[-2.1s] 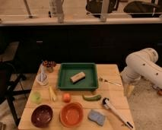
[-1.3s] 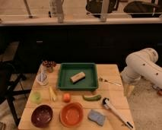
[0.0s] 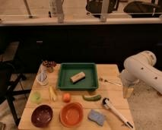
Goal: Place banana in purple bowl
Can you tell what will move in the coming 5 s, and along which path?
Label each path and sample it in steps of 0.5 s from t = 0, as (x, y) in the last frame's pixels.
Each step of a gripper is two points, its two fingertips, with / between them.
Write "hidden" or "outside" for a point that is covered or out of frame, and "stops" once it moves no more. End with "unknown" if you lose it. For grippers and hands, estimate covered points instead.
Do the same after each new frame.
robot's right gripper: (125, 95)/(119, 77) (113, 100)/(100, 84) (102, 105)/(85, 92) (102, 105)/(85, 92) (95, 96)/(78, 88) (83, 90)/(65, 85) (72, 88)/(53, 88) (66, 88)/(48, 88) (64, 89)/(46, 87) (61, 91)/(44, 89) (61, 91)/(44, 89)

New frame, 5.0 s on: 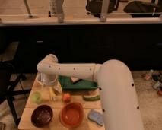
yellow banana: (53, 94) (53, 94) (53, 94) (53, 94) (53, 94) (51, 94) (50, 94) (50, 93) (49, 92) (47, 91) (45, 91)
robot's right gripper: (61, 91)/(44, 89) (61, 91)/(44, 89) (61, 91)/(44, 88) (58, 92)/(42, 89) (57, 94)/(41, 92) (57, 95)/(42, 92) (53, 94)/(47, 93) (50, 94)/(49, 93) (49, 92)/(48, 92) (47, 89)/(46, 89) (46, 90)/(45, 90)

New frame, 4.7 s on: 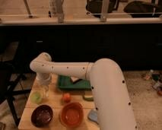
yellow banana: (46, 90) (45, 91) (43, 96) (42, 99) (42, 99) (41, 101) (40, 107) (40, 112) (40, 116) (40, 118) (40, 118)
robot's right gripper: (47, 89)/(46, 89) (46, 91)/(45, 91) (44, 95)/(43, 95) (43, 98)/(41, 98) (43, 98)/(41, 98) (42, 99)/(41, 99) (39, 106)/(38, 106) (40, 109)/(39, 109) (40, 114)/(39, 114) (41, 116)/(38, 115) (48, 116)/(31, 115)

